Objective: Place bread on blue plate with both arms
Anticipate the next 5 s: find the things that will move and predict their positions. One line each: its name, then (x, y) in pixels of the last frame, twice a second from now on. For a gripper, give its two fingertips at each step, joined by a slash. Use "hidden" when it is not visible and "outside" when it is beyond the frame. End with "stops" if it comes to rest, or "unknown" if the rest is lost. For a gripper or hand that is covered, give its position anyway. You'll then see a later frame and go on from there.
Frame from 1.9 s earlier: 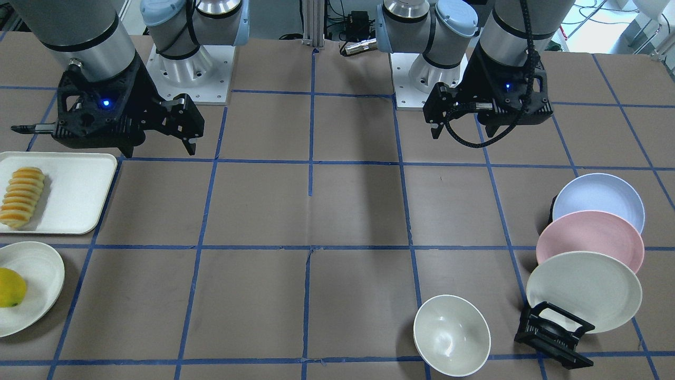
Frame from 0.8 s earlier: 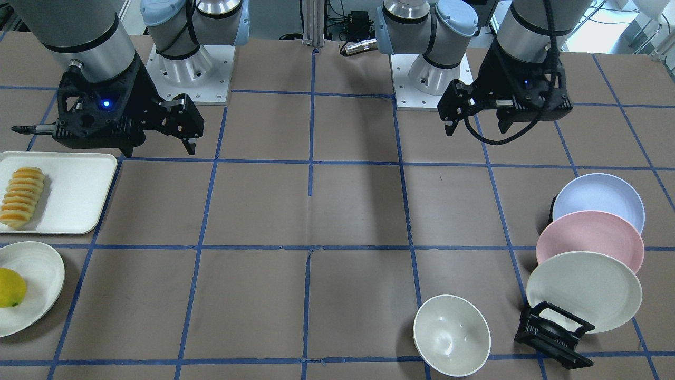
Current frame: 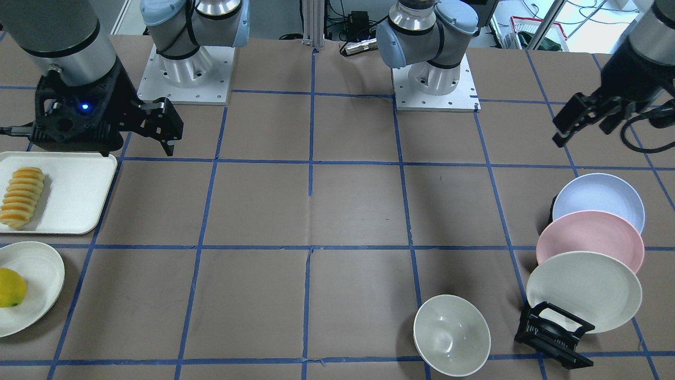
blue plate: (598, 209) (598, 209) (598, 209) (598, 209) (598, 209) (598, 209) (598, 209) (598, 207) (602, 204) (618, 196) (629, 179)
robot's left gripper: (599, 132)/(555, 144) outside/(653, 131) outside outside/(659, 179) (672, 193)/(645, 197) (657, 201)/(632, 205) (647, 204)/(624, 208) (632, 205)/(622, 207) (631, 204)/(630, 204) (652, 201)/(652, 201) (671, 176)/(671, 176)
robot's right gripper: (172, 152)/(115, 153) (126, 144)/(72, 143) (67, 149)/(21, 151) (40, 161)/outside (35, 178)/outside (37, 194)/outside (37, 197)/outside (36, 200)/(8, 205) (35, 202)/(12, 206) (32, 203)/(17, 206) (26, 203)/(21, 204)

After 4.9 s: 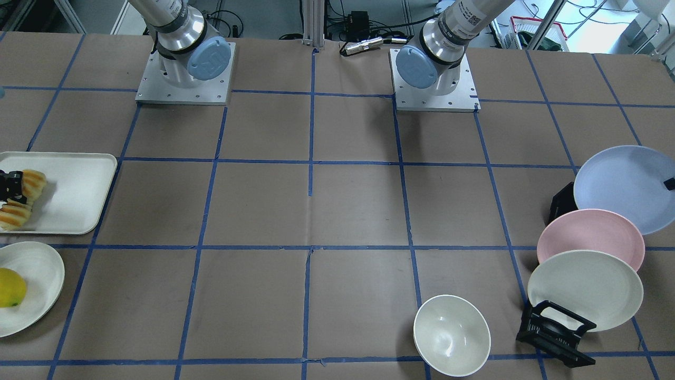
ridged bread loaf: (21, 198) (21, 194) (18, 190) (18, 189) (19, 189) (20, 189) (35, 193) (62, 201) (113, 209) (188, 216) (236, 224)
blue plate: (629, 190) (629, 154) (582, 173) (505, 199) (420, 226) (336, 252) (313, 244) (309, 237) stops
robot's left gripper: (668, 186)/(668, 186) (673, 145)/(673, 145) (639, 159)/(639, 159) (532, 207)/(532, 207) (432, 243)/(432, 243) (375, 249)/(375, 249) (350, 244)/(350, 244) (343, 238)/(343, 238) (366, 247)/(337, 246) (431, 265)/(391, 268) (519, 224)/(476, 230)
robot's right gripper: (27, 203)/(21, 204) (26, 198)/(21, 199) (23, 195)/(18, 196) (21, 195)/(16, 196) (22, 194)/(17, 194) (25, 194)/(20, 195) (41, 199)/(37, 200) (81, 210)/(76, 211) (145, 216)/(140, 217) (210, 221)/(206, 222) (275, 230)/(270, 231)

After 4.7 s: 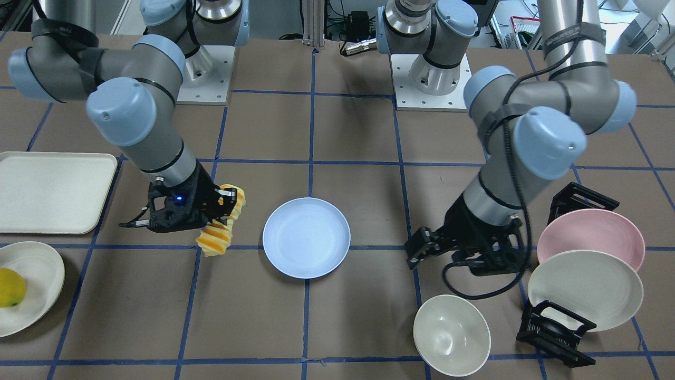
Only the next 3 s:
ridged bread loaf: (220, 220) (247, 227) (274, 234) (287, 237) stops
robot's left gripper: (474, 255)/(433, 259) (529, 193)/(484, 199) (513, 147)/(466, 151) (482, 137)/(434, 137) (481, 130)/(432, 129) (499, 133)/(449, 131) (493, 133)/(445, 134)
robot's right gripper: (239, 225)/(234, 226) (286, 234)/(281, 235) (292, 238)/(284, 239) (308, 235)/(282, 237) (291, 235)/(250, 239) (223, 181)/(171, 187) (201, 139)/(144, 143)

